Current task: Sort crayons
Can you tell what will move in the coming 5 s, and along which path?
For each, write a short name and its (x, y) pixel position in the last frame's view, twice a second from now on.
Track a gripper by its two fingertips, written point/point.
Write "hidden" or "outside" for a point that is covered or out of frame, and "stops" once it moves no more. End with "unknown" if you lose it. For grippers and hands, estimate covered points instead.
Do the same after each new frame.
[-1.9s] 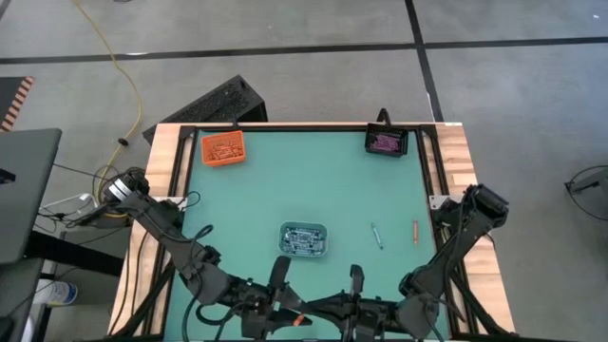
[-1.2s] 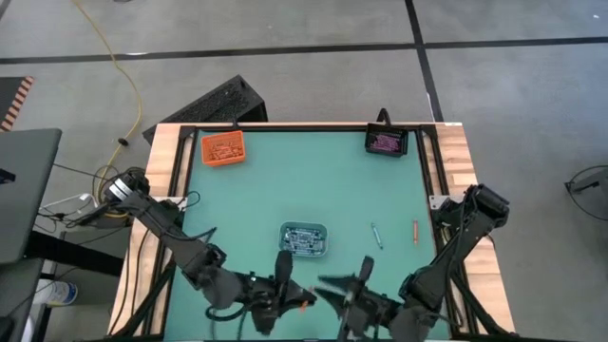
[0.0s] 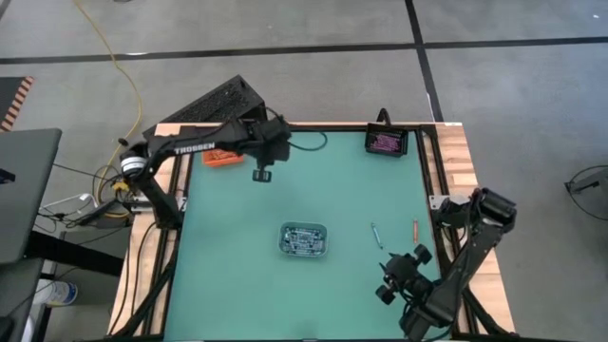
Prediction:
light blue crayon: (377, 236) (377, 236) (377, 236) (377, 236) (377, 236) (377, 236) hidden hidden hidden (341, 233) (329, 234)
robot's left gripper: (274, 155)/(274, 156) (249, 151)/(249, 151) (231, 133)/(232, 135) (229, 142)/(230, 145) (226, 139)/(228, 146) (231, 130)/(234, 137) (246, 144)/(249, 152) (260, 177)/(260, 186) (266, 203)/(265, 212) (275, 227)/(273, 237) (279, 235)/(277, 244)
robot's right gripper: (381, 262)/(389, 253) (388, 259)/(397, 251) (392, 248)/(402, 242) (400, 239)/(411, 234) (409, 230)/(421, 228) (392, 233)/(402, 231) (372, 234)/(382, 231) (372, 233)/(379, 231) (376, 232)/(376, 232) (353, 229)/(353, 229) (320, 238)/(320, 238)

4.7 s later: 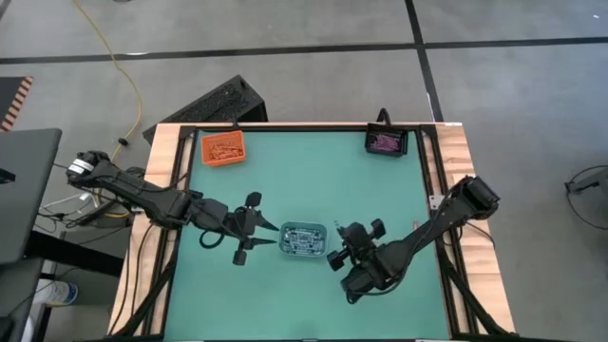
light blue crayon: (341, 233) (321, 236) (307, 238) stops
orange crayon: (415, 232) (415, 232) (415, 232) (415, 232) hidden hidden hidden hidden hidden (394, 235) (361, 241)
robot's left gripper: (279, 231)/(277, 241) (276, 244)/(273, 253) (267, 271)/(263, 282) (276, 292)/(272, 302) (275, 298)/(270, 308) (275, 299)/(270, 308) (276, 298)/(271, 307) (276, 298)/(271, 307) (279, 293)/(275, 302) stops
robot's right gripper: (341, 228)/(341, 228) (308, 238)/(308, 238) (298, 233)/(298, 233) (296, 235)/(297, 232) (314, 241)/(319, 230) (385, 233)/(395, 227) (405, 234)/(416, 232) (406, 235)/(417, 233) (401, 236)/(406, 234) (394, 242)/(394, 242) (366, 246)/(367, 246)

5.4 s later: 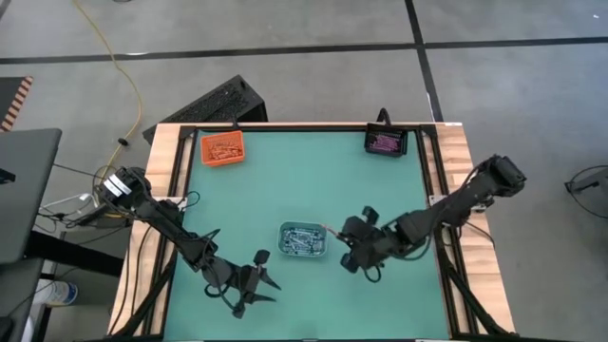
orange crayon: (333, 232) (303, 219) (290, 201) (285, 204) (283, 196) (283, 200) (284, 204) (284, 207) (280, 198) hidden hidden
robot's left gripper: (281, 290)/(277, 300) (287, 240)/(287, 251) (282, 195)/(283, 211) (276, 187)/(278, 205) (288, 186)/(288, 204) (293, 197)/(293, 206) (292, 202)/(293, 210) (289, 207)/(289, 208) (286, 206)/(286, 207) (274, 152)/(274, 152) (243, 128)/(243, 129)
robot's right gripper: (339, 236)/(339, 236) (310, 222)/(310, 222) (297, 202)/(297, 202) (290, 202)/(290, 202) (287, 195)/(287, 195) (289, 203)/(289, 203) (289, 203)/(289, 203) (290, 205)/(290, 205) (291, 199)/(291, 194) (313, 185)/(318, 168) (327, 211)/(331, 196)

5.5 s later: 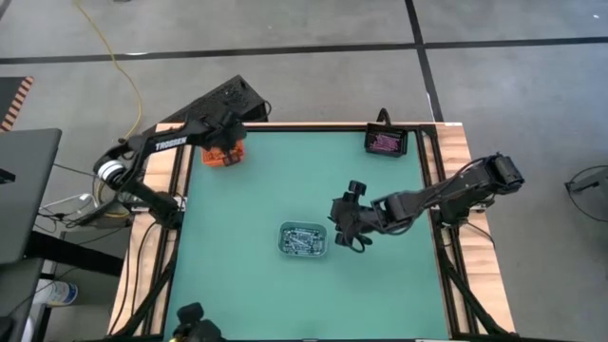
robot's left gripper: (231, 140)/(232, 141) (223, 145)/(225, 151) (237, 142)/(240, 150) (258, 147)/(260, 157) (265, 170)/(265, 181) (268, 180)/(268, 191) (251, 182)/(251, 193) (246, 185)/(246, 196) (246, 185)/(247, 196) (244, 186)/(245, 196) (241, 188)/(242, 198)
robot's right gripper: (328, 217)/(332, 202) (328, 217)/(332, 202) (329, 215)/(333, 200) (328, 209)/(331, 194) (334, 194)/(337, 178) (344, 185)/(346, 169) (354, 178)/(358, 163) (365, 171)/(368, 157) (372, 173)/(376, 162) (372, 178)/(377, 168) (374, 185)/(377, 175)

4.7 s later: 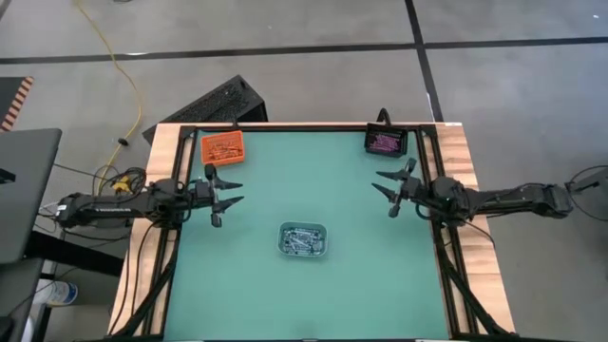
robot's right gripper: (372, 182)/(376, 172) (378, 185)/(380, 175) (379, 188)/(381, 177) (378, 198)/(379, 187) stops

